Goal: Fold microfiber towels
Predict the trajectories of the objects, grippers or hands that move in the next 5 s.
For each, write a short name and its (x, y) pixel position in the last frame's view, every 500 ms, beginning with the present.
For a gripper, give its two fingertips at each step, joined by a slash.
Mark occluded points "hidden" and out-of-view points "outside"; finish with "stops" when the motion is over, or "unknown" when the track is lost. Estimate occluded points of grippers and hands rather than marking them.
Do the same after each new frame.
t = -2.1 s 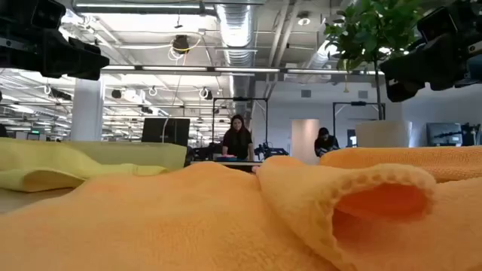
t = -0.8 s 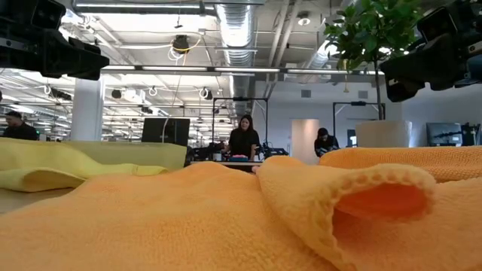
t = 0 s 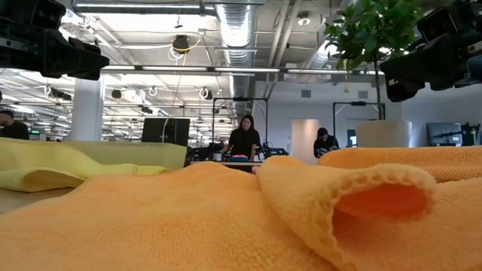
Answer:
robot's left gripper: (108, 64)/(108, 64) (110, 62)/(110, 62) (110, 63)/(110, 63) (119, 15)/(119, 15) (134, 5)/(134, 5) (160, 21)/(160, 21) (182, 37)/(182, 37) (187, 41)/(187, 41) (189, 48)/(189, 48) stops
robot's right gripper: (383, 66)/(379, 68) (383, 65)/(379, 67) (383, 66)/(379, 67) (382, 50)/(378, 52) outside (354, 21)/(354, 22) (350, 38)/(349, 40) (317, 59)/(319, 69) (297, 107)/(306, 117) (285, 142)/(294, 148) (278, 156)/(285, 159)

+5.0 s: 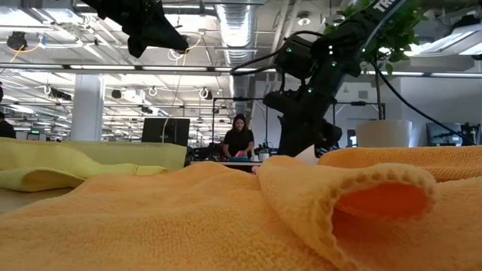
pink microfiber towel: (280, 172) (280, 172) (280, 172) (280, 172) (280, 172) (280, 172) (283, 170) (291, 165) (293, 157) (293, 154) (291, 153)
robot's left gripper: (189, 48)/(189, 48) (189, 48)/(189, 48) (189, 48)/(189, 48) (189, 48)/(189, 48) (189, 48)/(189, 48) (189, 48)/(189, 48) (189, 48)/(189, 48) (188, 48)/(188, 48) (195, 80)/(197, 76) (235, 124)/(240, 120) (242, 154)/(246, 153)
robot's right gripper: (278, 156)/(285, 159) (267, 143)/(274, 149) (283, 152)/(295, 159) (293, 158)/(302, 161) (289, 156)/(296, 158) (291, 157)/(298, 159) (295, 177)/(302, 177) (294, 150)/(294, 150) (292, 123)/(292, 123) (291, 118)/(291, 118) (290, 116)/(290, 116)

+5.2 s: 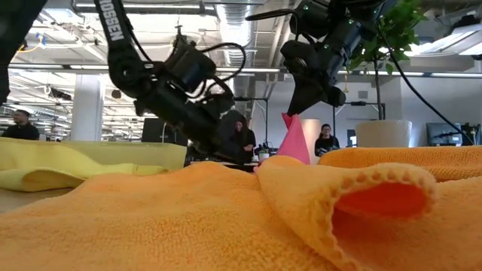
pink microfiber towel: (291, 152) (289, 152) (289, 152) (285, 142) (281, 132) (272, 118) (245, 90) (247, 99) (252, 103) (259, 111) (270, 119)
robot's left gripper: (248, 163)/(253, 162) (253, 168)/(258, 170) (251, 175)/(256, 176) (251, 181)/(254, 181) (229, 159)/(229, 159) (216, 78)/(216, 78) (204, 26)/(204, 26) (204, 39)/(204, 39) (210, 44)/(210, 44) (209, 55)/(209, 55) (208, 57)/(208, 57)
robot's right gripper: (289, 115)/(289, 115) (289, 115)/(290, 116) (289, 115)/(290, 116) (292, 117)/(292, 117) (301, 108)/(301, 108) (306, 74)/(306, 74) (300, 35)/(300, 35) (304, 45)/(304, 45) (305, 47)/(305, 47) (313, 55)/(313, 55) (333, 61)/(333, 61)

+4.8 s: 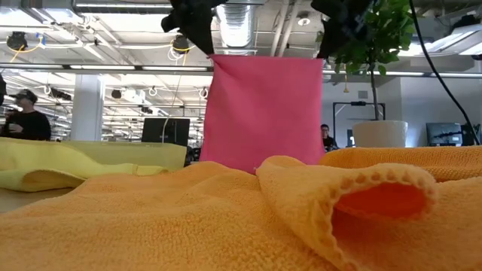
pink microfiber towel: (264, 117) (276, 120) (277, 129) (277, 138) (277, 147) (276, 150) (273, 161) (270, 172) stops
robot's left gripper: (212, 56)/(212, 56) (207, 59)/(207, 59) (205, 73)/(205, 73) (208, 87)/(208, 87) (200, 115)/(200, 115) (200, 122)/(200, 122) (196, 123)/(203, 124) (195, 124)/(199, 123) (229, 136)/(228, 135) (226, 160)/(224, 163) (215, 170)/(213, 175)
robot's right gripper: (320, 59)/(320, 59) (344, 61)/(344, 61) (359, 87)/(359, 87) (355, 95)/(355, 95) (342, 109)/(342, 109) (339, 115)/(339, 114) (337, 117)/(338, 114) (337, 97)/(340, 96) (351, 30)/(347, 42) (360, 21)/(353, 34) (360, 22)/(353, 34)

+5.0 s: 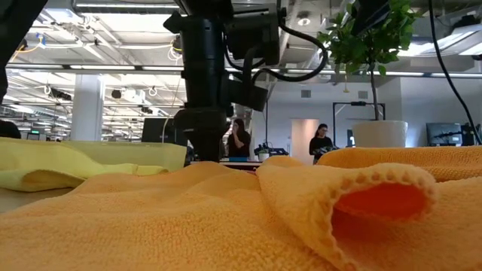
pink microfiber towel: (270, 173) (270, 173) (259, 169) (256, 159) (283, 154) (296, 155) (310, 157) (314, 156) (314, 160) (306, 169) (306, 169)
robot's left gripper: (215, 170)/(213, 175) (217, 172)/(215, 176) (204, 179)/(204, 179) (256, 137)/(256, 137) (304, 130)/(304, 130) (313, 130)/(313, 130) (332, 131)/(332, 131) (335, 127)/(335, 126) (331, 122)/(344, 120) (281, 103)/(293, 97) (285, 139)/(290, 141)
robot's right gripper: (360, 22)/(353, 34) (360, 22)/(353, 34) (364, 24)/(357, 36) (371, 27)/(364, 39) (370, 26)/(363, 38) (372, 19)/(365, 32) stops

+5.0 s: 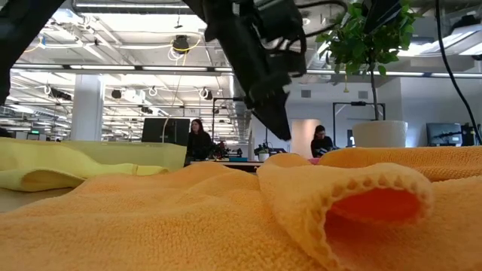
pink microfiber towel: (306, 169) (306, 169) (306, 169) hidden hidden hidden (265, 167) (221, 158) (185, 144) (161, 142) (145, 147)
robot's left gripper: (285, 139)/(290, 141) (292, 158)/(297, 162) (292, 167)/(294, 174) (292, 174)/(293, 181) (280, 178)/(286, 181) (270, 182)/(271, 182) (231, 173)/(231, 173) (186, 139)/(186, 139) (160, 117)/(160, 117) (144, 113)/(144, 113) (134, 118)/(134, 118)
robot's right gripper: (373, 19)/(365, 32) (373, 20)/(365, 32) (368, 26)/(361, 37) (368, 26)/(361, 37) (368, 26)/(361, 37) (368, 26)/(361, 37) (367, 26)/(360, 37) (362, 23)/(356, 34) (348, 14)/(342, 26) stops

